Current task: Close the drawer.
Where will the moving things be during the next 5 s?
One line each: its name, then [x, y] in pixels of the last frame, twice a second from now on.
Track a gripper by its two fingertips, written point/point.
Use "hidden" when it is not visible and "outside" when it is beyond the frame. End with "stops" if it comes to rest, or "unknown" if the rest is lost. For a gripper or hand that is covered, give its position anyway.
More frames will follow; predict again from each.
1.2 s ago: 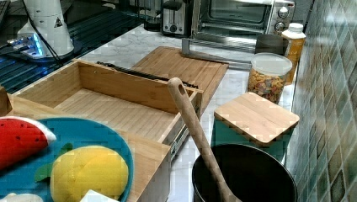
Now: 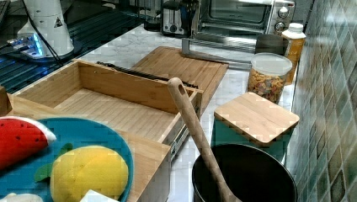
wooden drawer with black handle: [116, 105] [116, 105] [116, 105] [116, 105] [115, 106] [113, 107] [104, 115] [81, 135] [62, 154] stops
black robot gripper: [185, 21]/[190, 21] [174, 39]/[179, 39] [163, 56]/[167, 56] [152, 74]/[156, 74] [151, 78]/[155, 79] [154, 80]/[158, 81] [149, 88]/[153, 89] [131, 108]/[135, 110] [111, 129]/[116, 130] stops

